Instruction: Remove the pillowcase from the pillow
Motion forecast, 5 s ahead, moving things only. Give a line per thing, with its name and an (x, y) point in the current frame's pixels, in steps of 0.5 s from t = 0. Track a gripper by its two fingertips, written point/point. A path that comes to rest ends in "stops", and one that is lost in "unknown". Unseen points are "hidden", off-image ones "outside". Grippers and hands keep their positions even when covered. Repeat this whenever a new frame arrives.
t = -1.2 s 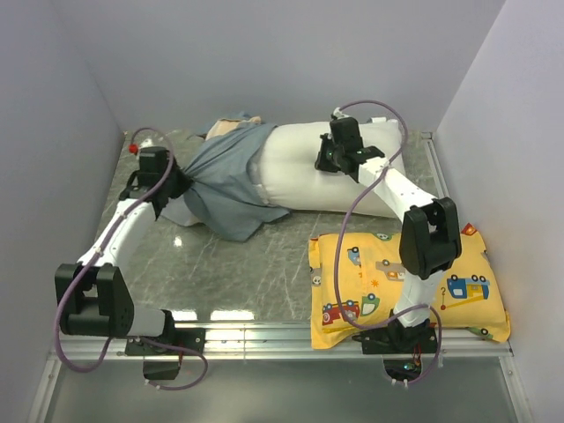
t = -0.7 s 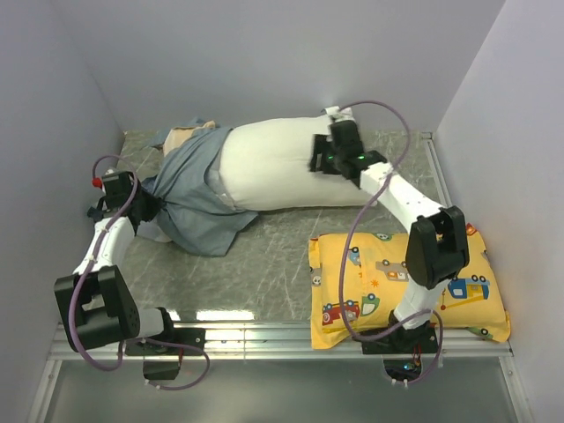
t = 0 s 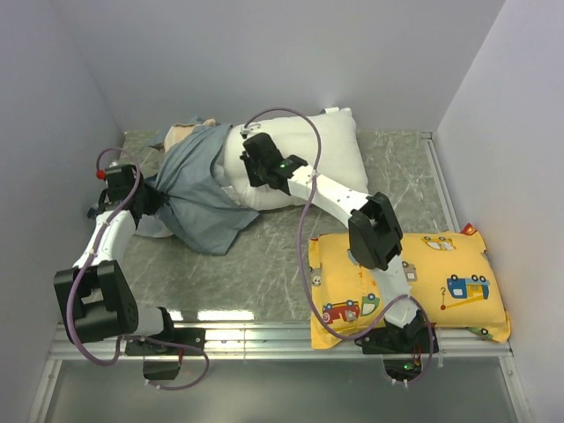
white pillow: (275, 163) (299, 158) (322, 161) (321, 163) (316, 168) (308, 176) (305, 175) (301, 173) (307, 161) (310, 168) (311, 168)
blue-gray pillowcase: (192, 189) (208, 184) (235, 188) (235, 187) (229, 181) (217, 176) (210, 177) (208, 176) (208, 184) (226, 197) (233, 195)
robot's left gripper: (166, 197)/(166, 197) (168, 182)/(168, 182) (168, 167)/(188, 152) (227, 222)/(254, 216) (225, 209)/(225, 209) (192, 199)/(192, 199) (186, 198)/(186, 198) (186, 195)/(186, 195) (176, 158)/(176, 158) (183, 148)/(200, 139) (232, 160)/(261, 156)
robot's right gripper: (252, 177)/(256, 176) (299, 157)/(299, 157) (318, 160)/(318, 160) (313, 160)/(313, 160) (311, 162)/(311, 162) (294, 163)/(296, 163) (270, 197)/(296, 182) (280, 213)/(297, 199) (290, 146)/(290, 146) (285, 153)/(285, 153) (284, 144)/(284, 144)

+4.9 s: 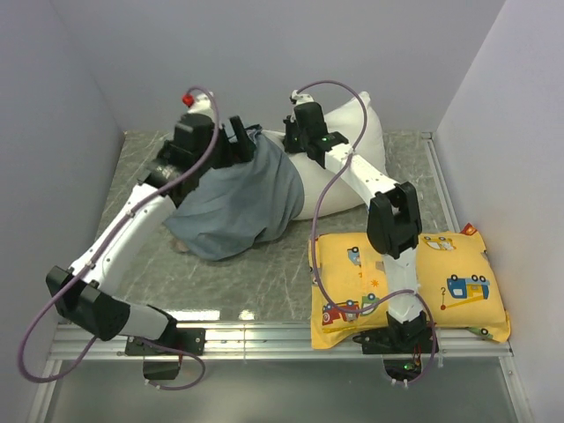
white pillow: (311, 168) (311, 168) (293, 178) (289, 177) (295, 168) (313, 162) (321, 162) (340, 165) (324, 166) (303, 174) (297, 179)
blue-gray pillowcase: (234, 195) (227, 193) (199, 194) (195, 196) (196, 201) (207, 205) (208, 206) (202, 209) (206, 211) stops
robot's left gripper: (224, 151)/(253, 146) (242, 183)/(242, 183) (149, 188)/(149, 188) (161, 193)/(161, 193) (166, 188)/(166, 188) (161, 186)/(161, 186) (166, 188)/(166, 188) (142, 190)/(142, 190) (165, 186)/(176, 174) (168, 164)/(189, 151) (181, 165)/(206, 159)
robot's right gripper: (284, 144)/(284, 144) (286, 146)/(286, 146) (289, 148)/(289, 148) (279, 137)/(304, 134) (216, 184)/(239, 170) (270, 163)/(270, 163) (283, 162)/(283, 162) (321, 146)/(321, 146) (295, 123)/(295, 123) (250, 143)/(268, 142) (290, 137)/(315, 137)

